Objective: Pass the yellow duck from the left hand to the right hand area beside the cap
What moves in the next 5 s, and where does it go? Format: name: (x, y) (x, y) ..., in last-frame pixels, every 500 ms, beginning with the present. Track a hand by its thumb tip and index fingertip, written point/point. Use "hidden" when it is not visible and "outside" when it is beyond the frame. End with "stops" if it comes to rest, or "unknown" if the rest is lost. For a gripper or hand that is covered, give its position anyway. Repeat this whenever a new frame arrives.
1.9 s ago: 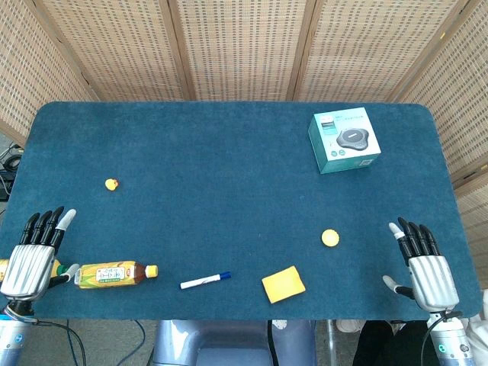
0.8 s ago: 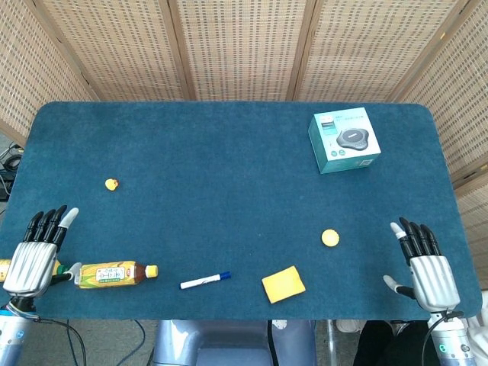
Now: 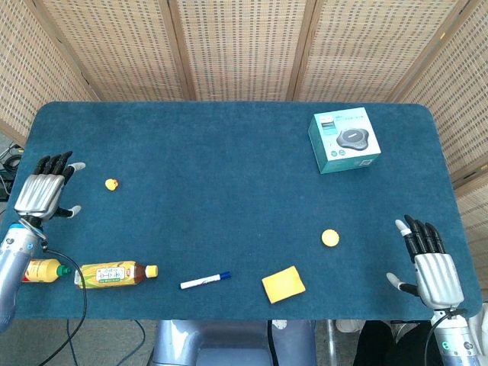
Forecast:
small yellow duck: (111, 185) (111, 185) (111, 185) (111, 185) (111, 185) (111, 185) (111, 189) (113, 189) (117, 190) (123, 187) (151, 180)
left robot hand: (79, 207)/(84, 165) (82, 191)/(85, 162) (90, 192)/(93, 171) (98, 193)/(100, 175) (104, 192)/(106, 175) (110, 194)/(112, 177) (109, 197)/(111, 183) (110, 197)/(112, 183) (116, 197)/(117, 184) (123, 194)/(124, 181) (150, 188)/(153, 173)

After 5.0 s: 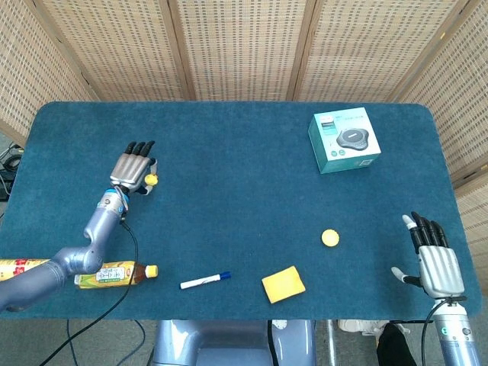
small yellow duck: (151, 180) (213, 187) (251, 200) (262, 211) (267, 220) stops
left robot hand: (150, 188)/(153, 173) (210, 195)/(216, 181) (247, 207)/(256, 194) (257, 218)/(267, 205) (258, 223)/(278, 197) (256, 215)/(279, 178) (172, 194)/(182, 144) (99, 230)/(101, 179) (98, 232)/(99, 181) (102, 232)/(105, 181) (105, 230)/(108, 181)
right robot hand: (393, 269)/(404, 217) (400, 267)/(414, 214) (407, 265)/(424, 213) (417, 266)/(437, 215) (420, 265)/(441, 214) (419, 266)/(439, 214) (414, 262)/(433, 210) (392, 248)/(404, 197) (326, 226)/(319, 189) (276, 227)/(266, 198) (271, 230)/(262, 205)

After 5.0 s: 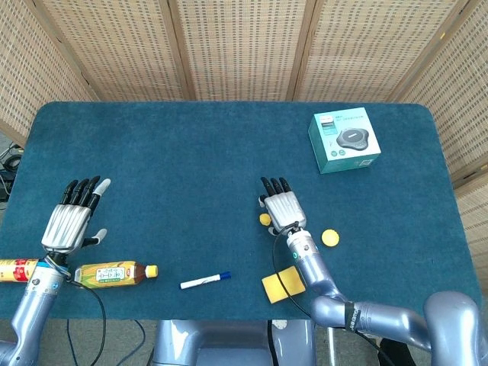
small yellow duck: (265, 220) (265, 220) (266, 220) (266, 221) (267, 217) (288, 212) (324, 227) (331, 235) stops
right robot hand: (271, 230)/(262, 205) (270, 232)/(261, 209) (269, 229)/(262, 212) (270, 229)/(263, 214) (270, 226)/(265, 211) (291, 220)/(286, 205) (327, 236)/(322, 220) (335, 243)/(330, 227) (333, 244)/(329, 228) (333, 245)/(328, 226) (336, 242)/(331, 208)

